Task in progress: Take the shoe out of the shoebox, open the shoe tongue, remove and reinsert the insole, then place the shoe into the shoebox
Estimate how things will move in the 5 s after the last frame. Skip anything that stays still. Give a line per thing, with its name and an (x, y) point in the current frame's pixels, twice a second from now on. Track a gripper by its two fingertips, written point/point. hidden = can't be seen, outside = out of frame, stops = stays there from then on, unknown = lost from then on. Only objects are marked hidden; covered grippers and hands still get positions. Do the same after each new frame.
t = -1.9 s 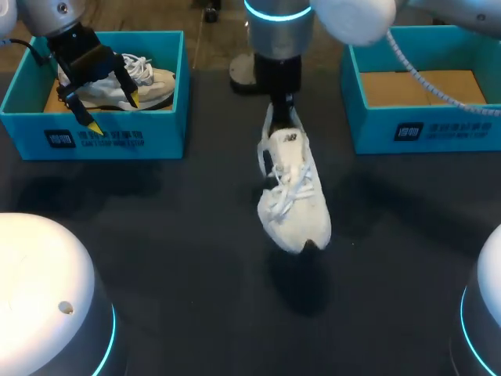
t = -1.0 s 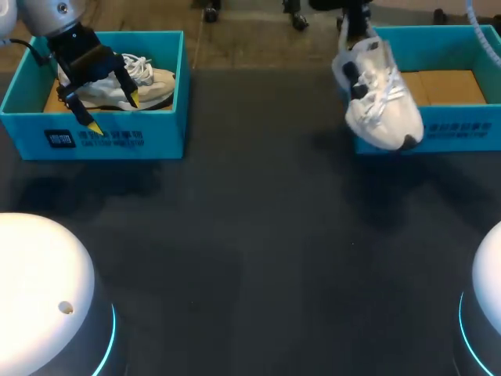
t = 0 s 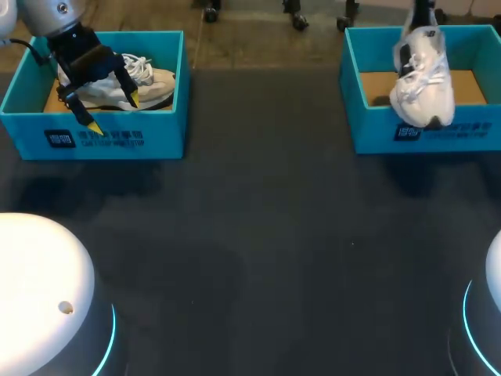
white sneaker with black logo: (423, 72) (414, 76) (406, 74) (418, 73) (428, 63) (430, 48) (432, 44) (433, 42) (434, 41) (436, 47) (438, 53)
robot's right gripper: (418, 31)/(419, 26) (443, 37)/(447, 32) (443, 37)/(447, 33) (457, 24)/(461, 19) (464, 17)/(467, 12) (489, 10)/(494, 6) (488, 15)/(495, 12) outside outside outside outside

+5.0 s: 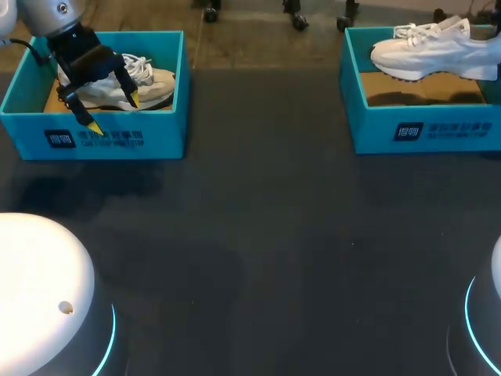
white sneaker with black logo: (438, 53) (437, 64) (437, 74) (437, 83) (436, 87) (435, 92) (434, 95) stops
robot's right gripper: outside (499, 65)/outside outside (499, 85)/outside (497, 94)/outside (495, 99)/outside (491, 105)/(497, 105) (488, 108)/(494, 108) (487, 111)/(493, 111) (479, 111)/outside (476, 96)/outside

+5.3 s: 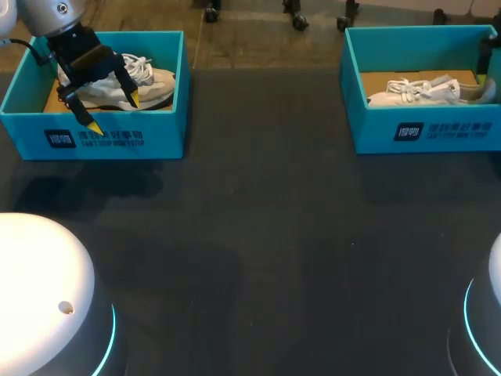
robot's left gripper: (134, 108)/(102, 133) (134, 108)/(102, 133) (134, 108)/(102, 133) (120, 94)/(85, 116) (85, 63)/(45, 74) (61, 34)/(22, 42) (57, 42)/(20, 43) (66, 52)/(32, 54) (72, 62)/(44, 62) (76, 73)/(48, 73) (78, 80)/(52, 80)
robot's right gripper: (485, 84)/outside (491, 81)/outside (494, 94)/outside (493, 98)/outside stops

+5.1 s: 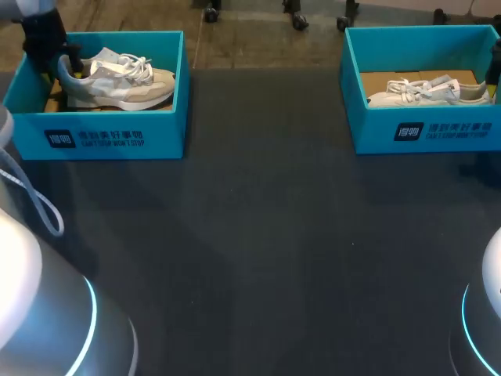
beige sneaker with blue logo: (115, 83) (117, 82) (113, 76) (106, 54) (93, 22) (94, 3) (113, 8) (154, 41) (195, 99) (235, 161) (253, 197)
robot's left gripper: (77, 81)/(54, 81) (71, 86)/(61, 86) (64, 82)/(58, 82) (53, 60)/(46, 60) (36, 29)/(29, 30) outside (49, 0)/outside (83, 52)/(74, 52) (121, 108)/(112, 108) (163, 166)/(154, 165) (173, 178)/(165, 177)

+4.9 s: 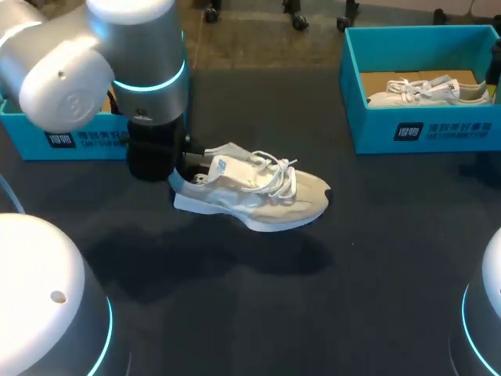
beige sneaker with blue logo: (250, 190) (267, 224) (287, 238) (305, 249) (309, 252) stops
robot's left gripper: (174, 178)/(165, 177) (189, 206)/(181, 204) (216, 227)/(208, 226) (230, 235)/(222, 233) (238, 238)/(230, 237) (258, 235)/(223, 230) (251, 205)/(206, 214) (236, 201)/(191, 214) (204, 182)/(164, 203) (198, 187)/(166, 212) (187, 192)/(167, 225)

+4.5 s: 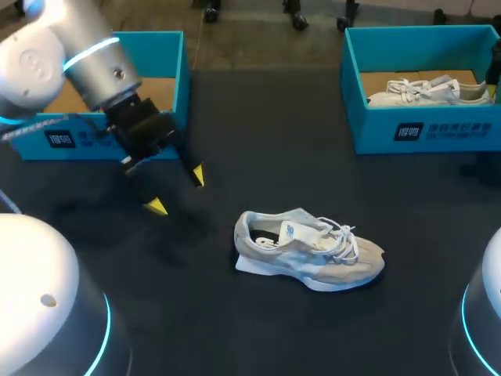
robot's left gripper: (198, 187)/(166, 212) (187, 192)/(167, 225) (195, 209)/(181, 243) (203, 211)/(194, 244) (210, 217)/(203, 250) (227, 224)/(225, 256) (239, 224)/(237, 257) (248, 226)/(244, 259) (255, 228)/(250, 261) (261, 232)/(255, 265) (268, 234)/(262, 266)

